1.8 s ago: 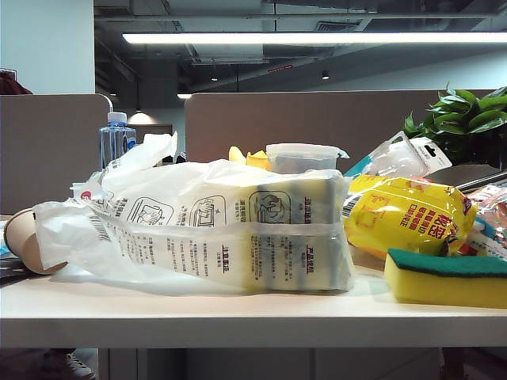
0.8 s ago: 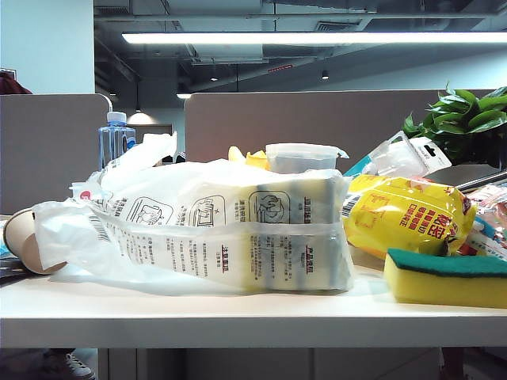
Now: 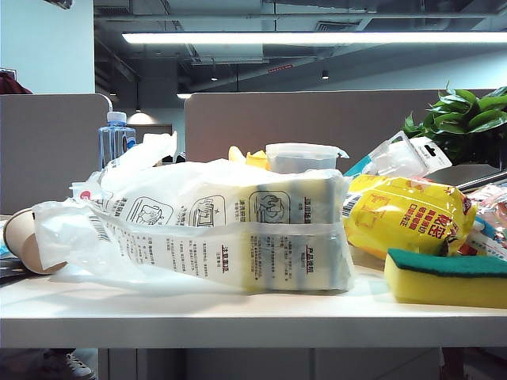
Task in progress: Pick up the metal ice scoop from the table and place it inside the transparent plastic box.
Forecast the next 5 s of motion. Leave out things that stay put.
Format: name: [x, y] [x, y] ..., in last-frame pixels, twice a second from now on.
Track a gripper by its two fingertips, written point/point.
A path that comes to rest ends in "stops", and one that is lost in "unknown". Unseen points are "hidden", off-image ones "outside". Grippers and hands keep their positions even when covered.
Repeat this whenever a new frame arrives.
robot's left gripper: [74, 11]/[74, 11] [74, 10]/[74, 10] [74, 10]/[74, 10] [92, 3]/[92, 3] outside stops
robot's right gripper: outside outside outside outside outside outside outside outside outside [475, 61]/[505, 112] [465, 109]/[491, 154]

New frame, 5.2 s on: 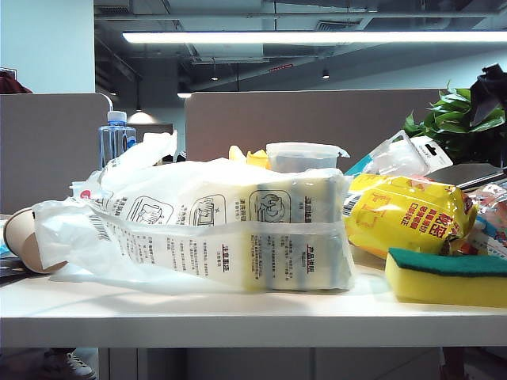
metal ice scoop: [448, 190] [448, 190] [448, 190] [447, 190] [444, 190] [435, 182] [434, 157] [431, 111] [369, 87] [287, 100] [244, 120]
yellow snack bag: [406, 217] [406, 217] [407, 217] [408, 217] [409, 219] [410, 222] [410, 228] stops
white and teal plastic packet: [396, 163] [396, 163] [396, 163] [396, 163] [394, 162] [387, 157] [381, 154] [368, 148] hidden hidden hidden
red round fruit: [418, 195] [418, 195] [418, 195] [418, 194] [418, 193] [418, 180] [389, 171] [345, 195] [341, 199] stops
robot's right gripper: [462, 117]/[488, 161] [478, 135]/[505, 179] [462, 144]/[486, 187] [466, 153]/[486, 187] [474, 166]/[479, 174] [470, 154]/[474, 161] [474, 95]/[480, 101] [483, 34]/[490, 41] [423, 11]/[428, 20] [331, 9]/[335, 17] [266, 39]/[270, 46]

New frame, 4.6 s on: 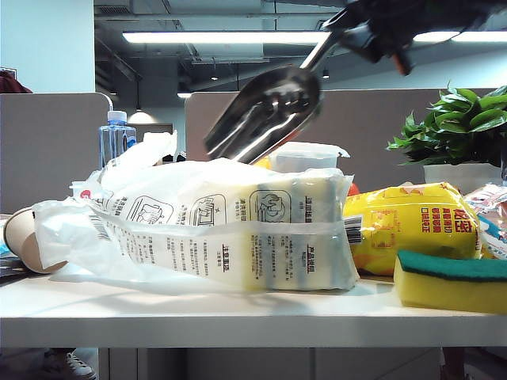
metal ice scoop: [273, 109] [238, 123] [203, 137] [209, 157] [219, 176] [242, 198] hidden hidden hidden hidden hidden
robot's right gripper: [317, 22]/[321, 31] [259, 45]/[264, 52] [237, 58]/[242, 65] [227, 65]/[237, 79] [229, 45]/[244, 67] [271, 3]/[272, 5] [294, 13]/[294, 13] outside outside outside outside

